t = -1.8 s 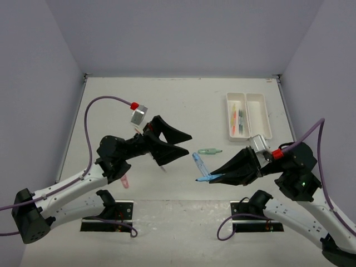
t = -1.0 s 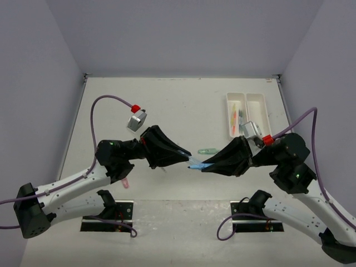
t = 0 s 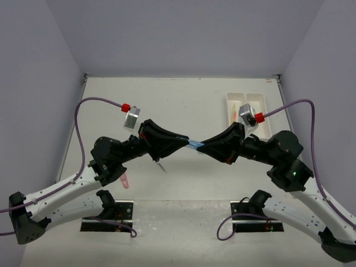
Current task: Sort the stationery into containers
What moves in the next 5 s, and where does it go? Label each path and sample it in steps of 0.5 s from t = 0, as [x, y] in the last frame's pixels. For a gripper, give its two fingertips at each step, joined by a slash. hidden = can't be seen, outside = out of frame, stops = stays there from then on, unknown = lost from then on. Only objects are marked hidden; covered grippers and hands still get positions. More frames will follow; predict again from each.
blue highlighter: [192, 144] [185, 137] hidden [220, 111] hidden [255, 126] stops
orange highlighter: hidden hidden [141, 132] [141, 132] [141, 132] [141, 132] [141, 132] [141, 132] [141, 132] [141, 132] [152, 133]
robot's left gripper: [188, 138]/[188, 140] [188, 134]/[188, 136] [186, 120]/[191, 134] [144, 110]/[163, 110] [141, 136]/[160, 139] [150, 147]/[167, 152] [145, 145]/[164, 148] [138, 139]/[158, 134] [132, 131]/[145, 122] [138, 136]/[143, 133] [147, 134]/[151, 132]
robot's right gripper: [197, 146]/[197, 144] [185, 138]/[186, 136] [180, 138]/[180, 136] [207, 121]/[208, 120] [258, 110]/[260, 110] [256, 117]/[262, 117] [237, 102]/[248, 103] [218, 129]/[237, 136] [211, 129]/[230, 132] [204, 132]/[222, 133] [189, 143]/[201, 140]

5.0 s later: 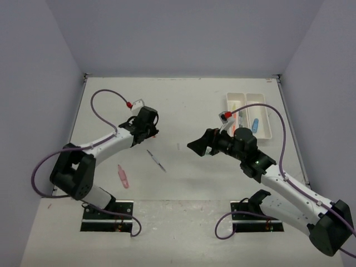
orange highlighter: [152, 133] [183, 132] [186, 133] [187, 133] [191, 132] [199, 160] [200, 167] [198, 163] [196, 156] [191, 147] [192, 147]
robot's left gripper: [151, 131]/[154, 130] [183, 136]/[186, 137] [186, 137]/[188, 139] [186, 137]/[189, 139] [179, 134]/[193, 144] [186, 132]/[190, 150] [197, 147]/[195, 160] [200, 154]/[200, 155] [197, 148]/[197, 148] [188, 134]/[188, 134] [190, 132]/[190, 133]
robot's right gripper: [188, 144]/[200, 140] [189, 133]/[194, 132] [185, 130]/[187, 130] [181, 131]/[185, 130] [186, 131]/[188, 130] [193, 166]/[192, 164] [192, 170]/[192, 167] [190, 165]/[190, 163] [188, 160]/[188, 158] [187, 168]/[187, 163] [192, 175]/[191, 162]

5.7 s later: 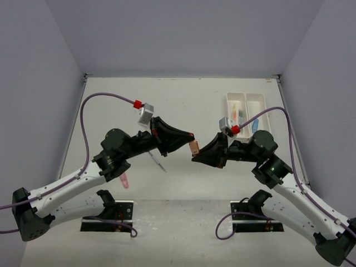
orange highlighter: [194, 147] [191, 143] [189, 140] [188, 140] [188, 138] [189, 137] [190, 144] [191, 149] [193, 150] [193, 149] [193, 145]
robot's left gripper: [193, 135]/[193, 136] [189, 132]/[189, 132] [185, 130]/[185, 130] [186, 131]/[186, 131] [189, 135]/[189, 135] [189, 134]/[189, 134] [175, 120]/[187, 129] [188, 131]/[192, 140] [191, 138]/[191, 139] [193, 136]/[193, 138] [195, 135]/[195, 136]
robot's right gripper: [192, 157]/[192, 156] [190, 167]/[193, 150] [196, 157]/[198, 150] [188, 150]/[191, 146] [187, 145]/[188, 144] [188, 144]/[188, 143] [190, 149]/[190, 148] [194, 158]/[194, 157] [194, 156]/[194, 155] [195, 154]/[195, 154] [194, 147]/[194, 146]

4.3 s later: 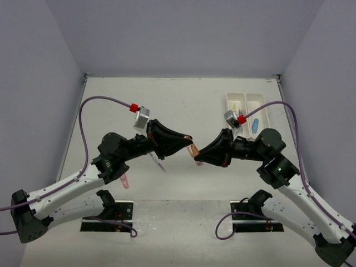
orange highlighter: [194, 151] [193, 147] [194, 142] [189, 131] [224, 118] [243, 123] [259, 126] [260, 129] hidden hidden hidden
robot's left gripper: [191, 137]/[192, 139] [193, 135]/[193, 136] [195, 134]/[195, 135] [189, 125]/[189, 126] [150, 113]/[170, 110] [147, 139]/[166, 139] [148, 145]/[167, 147] [179, 142]/[196, 152] [203, 143]/[209, 156] [207, 150]/[207, 150] [193, 134]/[193, 134]
robot's right gripper: [195, 156]/[195, 155] [194, 151]/[194, 150] [193, 142]/[193, 141] [187, 132]/[187, 131] [218, 122]/[219, 122] [255, 115]/[256, 115] [255, 117]/[263, 117] [240, 112]/[261, 116] [238, 119]/[258, 123] [239, 120]/[259, 121] [218, 135]/[229, 129]

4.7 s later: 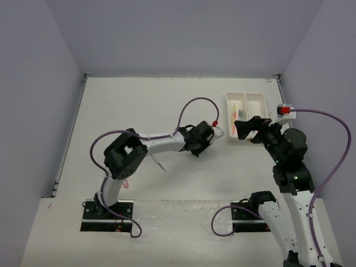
green highlighter: hidden hidden hidden [198, 137] [197, 142] [197, 147] [195, 148] [191, 139] [193, 138] [195, 138] [197, 145]
robot's left gripper: [197, 150]/[198, 150] [196, 132]/[197, 132] [199, 141]/[199, 141] [201, 140]/[201, 140] [195, 125]/[198, 137] [200, 136]/[201, 139] [196, 136]/[196, 137] [190, 127]/[190, 127] [195, 131]/[195, 131] [197, 134]/[197, 134] [186, 120]/[197, 129]
robot's right gripper: [236, 121]/[255, 122] [207, 147]/[210, 139] [200, 149]/[200, 143] [195, 146]/[195, 143] [195, 151]/[196, 149] [197, 158]/[197, 156] [196, 157]/[196, 155] [196, 166]/[197, 152] [192, 158]/[193, 148] [191, 146]/[192, 144] [195, 152]/[195, 150]

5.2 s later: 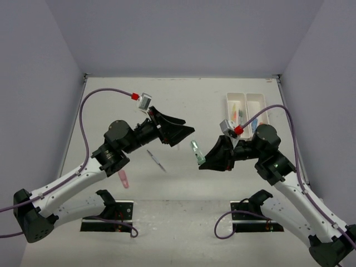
green highlighter: [198, 154] [201, 158] [196, 152] [196, 147] [198, 147] [195, 145] [196, 146] [197, 143] [235, 114] hidden hidden
robot's left gripper: [185, 121]/[194, 128] [200, 139]/[200, 140] [195, 135]/[195, 135] [197, 138]/[197, 138] [182, 117]/[186, 121] [194, 131]/[194, 132] [199, 133]/[199, 133] [197, 132]/[197, 132] [149, 113]/[167, 115] [148, 137]/[166, 142] [140, 143]/[160, 144]
robot's right gripper: [199, 166]/[198, 163] [203, 172]/[202, 169] [197, 162]/[197, 160] [196, 156]/[196, 153] [197, 155]/[197, 153] [194, 153]/[193, 150] [194, 153]/[193, 151] [196, 148]/[196, 146] [229, 113]/[231, 112] [259, 116]/[261, 116] [252, 111]/[263, 113]

